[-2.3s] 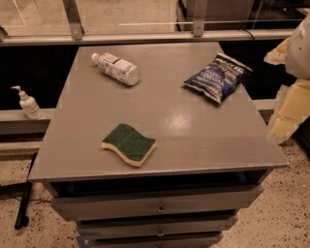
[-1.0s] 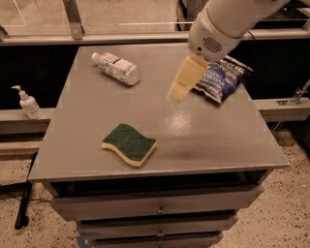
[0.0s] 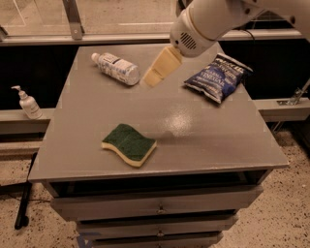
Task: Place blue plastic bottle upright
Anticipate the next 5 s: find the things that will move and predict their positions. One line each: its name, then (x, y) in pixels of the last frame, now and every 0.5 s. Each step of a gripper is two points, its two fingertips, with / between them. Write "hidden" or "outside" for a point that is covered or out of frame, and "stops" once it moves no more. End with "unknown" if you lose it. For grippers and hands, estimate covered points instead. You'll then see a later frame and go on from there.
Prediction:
robot gripper with yellow fingers: (144, 87)/(170, 54) (118, 70)/(146, 42) (94, 57)/(125, 33) (84, 56)/(115, 32) (81, 61)/(111, 37) (83, 69)/(112, 44) (87, 74)/(113, 48) (89, 78)/(115, 51) (91, 82)/(116, 55) (94, 85)/(116, 58) (97, 83)/(115, 60)

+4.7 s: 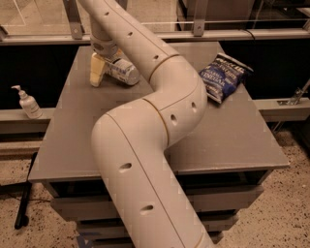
clear plastic water bottle: (117, 69) (117, 69) (118, 67) (123, 49) (134, 31) (140, 25) (136, 35) (137, 40) (143, 46) (151, 51) (152, 55)
robot gripper with yellow fingers: (95, 86)/(116, 58) (99, 81)/(114, 60) (105, 75)/(111, 62) (106, 54)/(115, 41) (113, 30)/(124, 19) (116, 20)/(130, 10) (111, 30)/(126, 18) (113, 33)/(128, 21) (121, 38)/(137, 27) (133, 43)/(149, 34) (135, 50)/(153, 40)

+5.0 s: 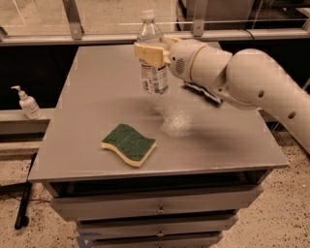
clear plastic water bottle: (152, 55) (150, 61) (147, 65) (145, 70) (145, 74) (145, 74) (146, 74) (144, 77) stops
robot gripper with yellow fingers: (135, 50)/(153, 40) (133, 56)/(152, 46) (131, 61)/(152, 49) (130, 66)/(152, 55) (130, 68)/(152, 58) (130, 68)/(152, 58) (131, 70)/(155, 58) (121, 79)/(166, 56) (120, 83)/(173, 56) (140, 81)/(190, 54) (171, 83)/(215, 55)

